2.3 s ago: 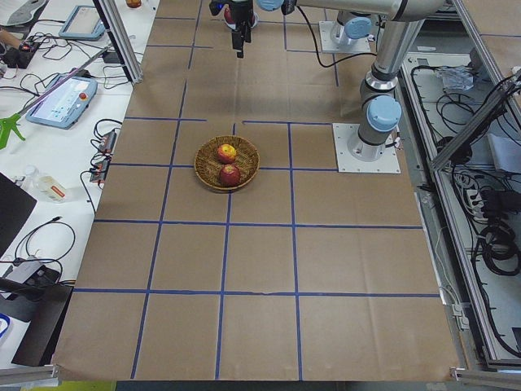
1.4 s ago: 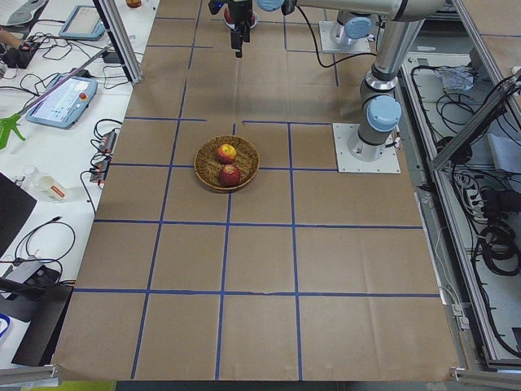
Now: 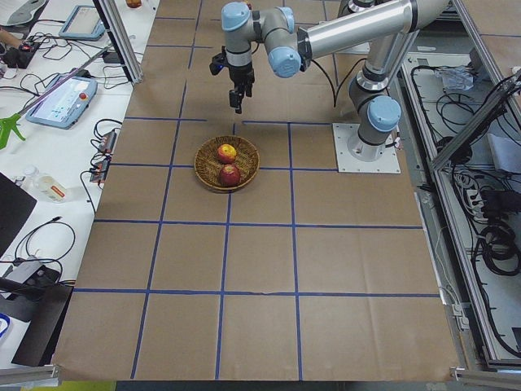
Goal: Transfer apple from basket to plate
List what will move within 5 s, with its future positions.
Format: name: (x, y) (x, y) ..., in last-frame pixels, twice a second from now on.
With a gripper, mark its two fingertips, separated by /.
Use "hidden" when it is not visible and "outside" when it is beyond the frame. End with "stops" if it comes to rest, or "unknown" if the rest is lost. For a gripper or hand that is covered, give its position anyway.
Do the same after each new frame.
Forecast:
red-yellow apple: (226, 153) (226, 153) (226, 153) (226, 153) (225, 149) (225, 143) (225, 118) (226, 93) (227, 74) (229, 76) (231, 77)
robot's left gripper: (240, 113)/(249, 97) (228, 146)/(239, 131) (219, 157)/(231, 142) (221, 161)/(233, 146) (224, 162)/(234, 148) (221, 151)/(228, 142) (217, 107)/(223, 99) (224, 85)/(228, 78) (226, 82)/(230, 75) stops

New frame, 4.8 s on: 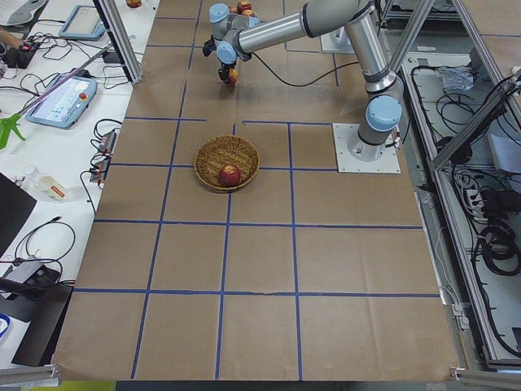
robot's left gripper: (229, 84)/(233, 77) (230, 84)/(234, 77) (230, 85)/(235, 76) (225, 76)/(233, 64) (227, 68)/(235, 53) (250, 59)/(256, 43) (256, 56)/(262, 40) (249, 59)/(256, 43) stops
robot's right gripper: outside outside outside outside outside outside (247, 9)/outside (239, 36)/(240, 23) (235, 56)/(236, 43) (232, 69)/(233, 56) (230, 80)/(231, 67)

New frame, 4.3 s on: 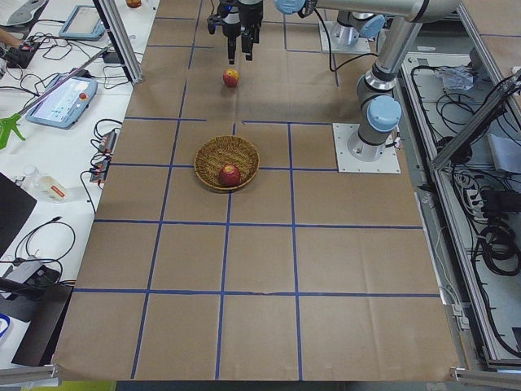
red-yellow apple: (231, 77) (231, 77) (231, 77) (229, 74) (225, 65) hidden hidden hidden hidden hidden hidden
robot's right gripper: (233, 64)/(234, 51) (230, 77)/(231, 64) (232, 84)/(233, 71) (231, 83)/(231, 74) (226, 76)/(226, 68) (226, 44)/(226, 36) (236, 8)/(236, 1) outside outside (241, 6)/(240, 0) (241, 6)/(241, 0)

